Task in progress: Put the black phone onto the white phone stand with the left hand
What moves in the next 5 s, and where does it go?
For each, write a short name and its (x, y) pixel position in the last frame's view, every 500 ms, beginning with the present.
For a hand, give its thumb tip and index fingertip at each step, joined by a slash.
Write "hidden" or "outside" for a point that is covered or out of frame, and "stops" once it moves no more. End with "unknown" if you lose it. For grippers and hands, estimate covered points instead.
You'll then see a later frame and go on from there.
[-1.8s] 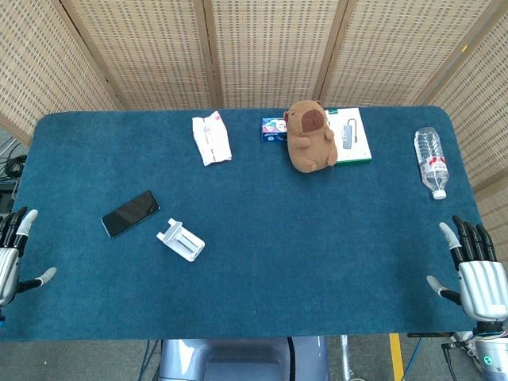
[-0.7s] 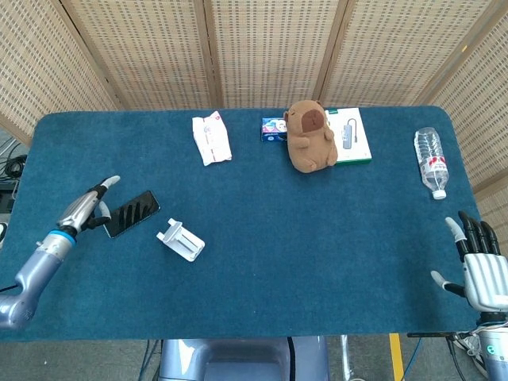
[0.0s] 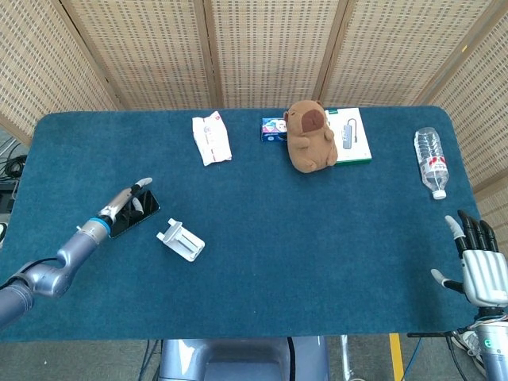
black phone: (131, 214) (133, 219) (133, 230) (135, 227) (135, 227) (135, 227) (135, 227) (135, 227) (134, 227) (131, 227) (129, 215)
left hand: (134, 199)/(151, 179) (145, 210)/(164, 191) (157, 229)/(178, 209) (146, 239)/(158, 190) (113, 243)/(125, 196) (125, 247)/(137, 203) (134, 249)/(146, 210) (140, 248)/(150, 213) (142, 247)/(150, 215) (141, 244)/(146, 214) (139, 232)/(141, 200)

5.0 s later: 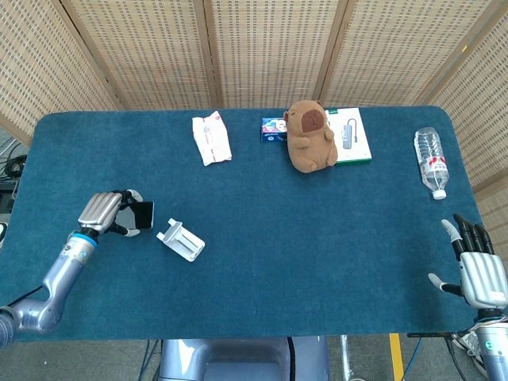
black phone: (129, 215) (153, 228) (162, 227) (170, 227) (171, 225) (175, 225) (177, 226) (180, 228) stops
left hand: (139, 232)/(141, 200) (157, 246)/(167, 213) (163, 246)/(175, 212) (167, 245)/(181, 212) (169, 243)/(181, 211) (174, 242)/(186, 211) (175, 243)/(188, 212) (177, 244)/(191, 213) (179, 244)/(192, 214) (177, 243)/(189, 211) (171, 240)/(181, 195)
right hand: (429, 275)/(443, 221) (429, 274)/(442, 221) (432, 272)/(444, 219) (434, 270)/(446, 217) (434, 270)/(446, 217) (434, 270)/(447, 217) (435, 270)/(448, 218) (439, 269)/(453, 218) stops

